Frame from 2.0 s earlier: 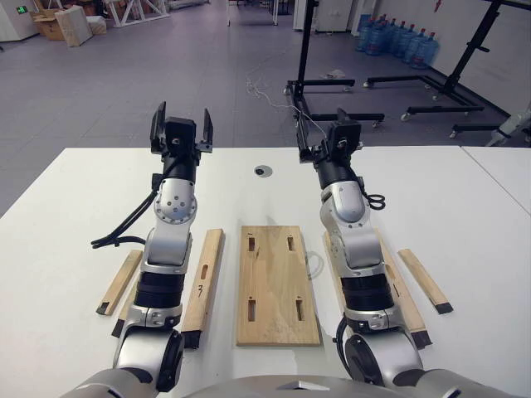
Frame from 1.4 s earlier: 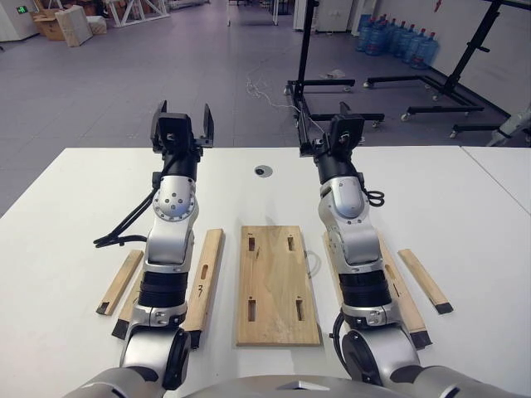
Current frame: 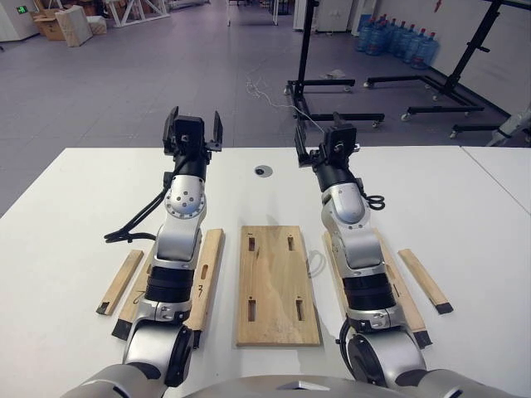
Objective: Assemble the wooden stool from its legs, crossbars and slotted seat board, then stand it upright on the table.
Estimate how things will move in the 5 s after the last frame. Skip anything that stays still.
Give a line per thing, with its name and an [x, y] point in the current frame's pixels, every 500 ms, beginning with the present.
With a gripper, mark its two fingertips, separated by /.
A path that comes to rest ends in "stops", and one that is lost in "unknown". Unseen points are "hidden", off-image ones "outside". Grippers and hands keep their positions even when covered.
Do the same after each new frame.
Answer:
short wooden crossbar: [425, 280] [425, 280] [424, 281] [419, 273] [407, 247] [346, 199] [253, 135] [243, 136] [245, 146] [243, 152] [214, 170]
left gripper: [177, 106]/[217, 111] [172, 132]/[211, 134] [170, 141]/[209, 142] [169, 138]/[208, 139] [171, 132]/[210, 134] [194, 124]/[225, 124] [231, 116]/[247, 110] [241, 123]/[254, 119] [244, 132]/[254, 129] [240, 136]/[251, 133] [211, 155]/[221, 152]
right gripper: [298, 120]/[335, 113] [368, 180]/[404, 176] [407, 266]/[433, 260] [416, 278]/[435, 273] [403, 252]/[418, 248] [345, 208]/[359, 202] [259, 153]/[272, 142] [248, 155]/[261, 142] [250, 163]/[262, 150] [252, 174]/[265, 158] [261, 172]/[279, 156]

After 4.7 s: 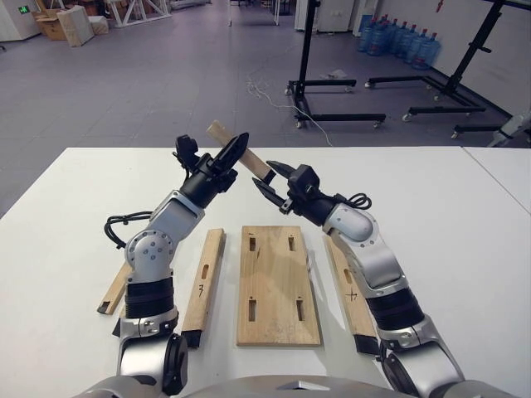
short wooden crossbar: [241, 153] [195, 182] [149, 212] [139, 234] [141, 241] [135, 244] [139, 246] [143, 247] [141, 247] [136, 246] [135, 245]
left gripper: [237, 137]/[248, 133] [194, 167]/[204, 165] [151, 197]/[159, 196] [139, 219]/[148, 218] [142, 228]/[150, 227] [136, 231]/[144, 230] [141, 233]/[149, 232] [144, 233]/[153, 233] [138, 232]/[153, 230] [124, 204]/[144, 203] [113, 151]/[130, 153]
right gripper: [253, 178]/[266, 162] [266, 168]/[288, 153] [280, 158]/[309, 144] [275, 165]/[304, 151] [275, 166]/[304, 152] [271, 167]/[300, 153] [270, 168]/[300, 153] [270, 170]/[299, 154] [271, 169]/[299, 154] [270, 168]/[299, 153] [266, 167]/[296, 152]

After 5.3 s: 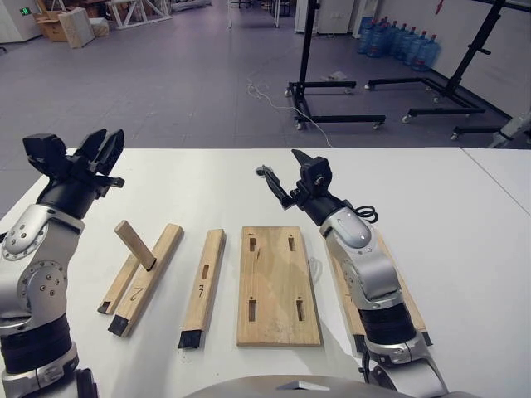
short wooden crossbar: [135, 245] [132, 249] [134, 247] [135, 247] [135, 246] [125, 246] [144, 253] [145, 203] [150, 165] [167, 173] [185, 182]
wooden leg marked 2: [146, 280] [146, 280] [146, 280] [146, 280] [146, 280] [145, 279] [151, 280] [178, 231] [203, 194] [221, 202] [239, 210]
left gripper: [105, 129]/[122, 129] [131, 177]/[146, 178] [121, 159]/[136, 159] [122, 236]/[139, 242] [130, 279]/[148, 288] [136, 274]/[154, 284] [137, 280]/[156, 289] [163, 238]/[181, 245] [188, 206]/[205, 211] [204, 214]/[220, 223] [221, 223]/[235, 236]
right gripper: [263, 166]/[292, 149] [264, 155]/[293, 143] [267, 158]/[296, 145] [271, 167]/[300, 155] [272, 171]/[301, 160] [269, 171]/[298, 160] [268, 167]/[298, 156] [269, 166]/[283, 154] [269, 165]/[268, 152] [261, 165]/[258, 156] [254, 164]/[247, 159]

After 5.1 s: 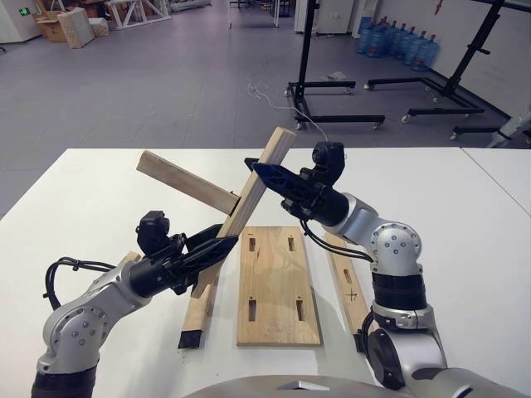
short wooden crossbar: [188, 183] [218, 158] [278, 124] [271, 175] [271, 194] [266, 203] [271, 207] [271, 206] [268, 205] stops
wooden leg marked 2: [243, 211] [272, 178] [327, 129] [312, 178] [312, 196] [308, 203] [313, 207] [311, 206] [308, 206] stops
slotted wooden seat board: [275, 285] [275, 285] [275, 285] [275, 285] [275, 285] [275, 286] [271, 290] [271, 290] [268, 291] stops
left gripper: [224, 225]/[238, 238] [227, 209]/[235, 220] [200, 206]/[212, 214] [176, 190]/[193, 191] [172, 188]/[189, 189] [173, 190]/[190, 191] [176, 193]/[192, 195] [179, 195]/[196, 198] [180, 198]/[196, 201] [180, 200]/[197, 203] [182, 208]/[200, 211]
right gripper: [252, 164]/[245, 160] [276, 139]/[273, 133] [314, 115]/[321, 97] [298, 169]/[303, 151] [300, 188]/[302, 171] [297, 197]/[297, 179] [306, 199]/[304, 183] [305, 194]/[303, 179] [306, 186]/[306, 166] [307, 177]/[308, 153] [337, 141]/[341, 122]

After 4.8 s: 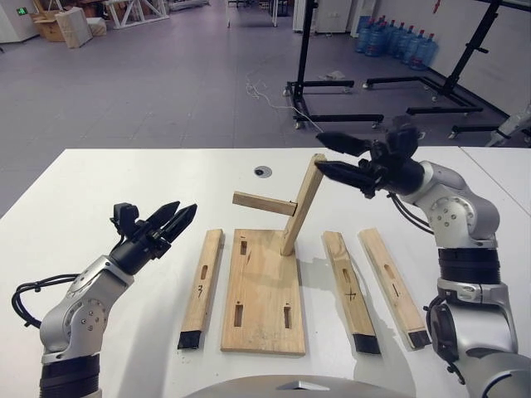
wooden leg marked 1: [395, 288] [395, 288] [395, 288] [395, 288] [392, 286] [403, 87] [321, 180] [265, 235] [257, 236] [257, 245] [251, 254]
left gripper: [180, 201]/[197, 205] [186, 218]/[205, 221] [212, 233]/[235, 243] [213, 238]/[238, 246] [209, 238]/[235, 244] [205, 203]/[229, 214] [220, 212]/[236, 228] [234, 219]/[244, 238] [245, 225]/[254, 246] [252, 235]/[261, 261] [257, 241]/[266, 264]
right gripper: [314, 163]/[316, 136] [370, 108]/[378, 100] [358, 204]/[391, 199] [370, 267]/[397, 262] [374, 276]/[396, 271] [389, 89]/[412, 91] [316, 192]/[329, 178] [265, 254]/[272, 229] [256, 255]/[263, 230] [259, 261]/[261, 236] [257, 272]/[254, 245]

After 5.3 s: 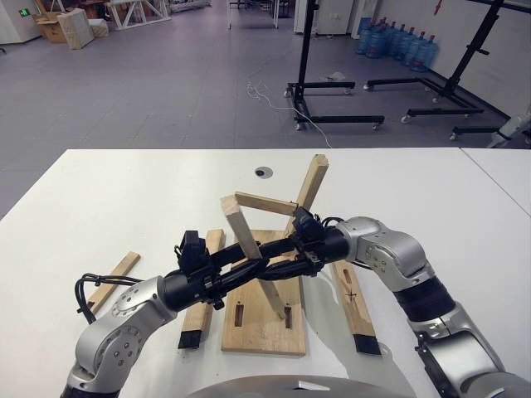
wooden leg marked 1: [253, 256] [254, 253] [218, 233] [189, 211] [181, 195] [197, 201] [209, 210] [209, 214] [208, 216] [212, 221] [215, 225]
slotted wooden seat board: [264, 292] [264, 292] [264, 292] [264, 292] [264, 292] [264, 292] [264, 292] [264, 292] [265, 293] [272, 298] [280, 303]
left gripper: [259, 242]/[269, 260] [260, 240]/[269, 258] [226, 222]/[236, 237] [198, 202]/[207, 216] [190, 188]/[197, 203] [206, 193]/[212, 209] [219, 202]/[223, 220] [219, 206]/[223, 225] [219, 208]/[222, 228] [224, 214]/[225, 235] [227, 219]/[227, 240]
right gripper: [256, 276]/[254, 248] [258, 274]/[255, 246] [268, 253]/[265, 226] [282, 210]/[282, 183] [293, 160]/[300, 132] [298, 152]/[306, 126] [295, 153]/[303, 127] [291, 155]/[297, 129] stops

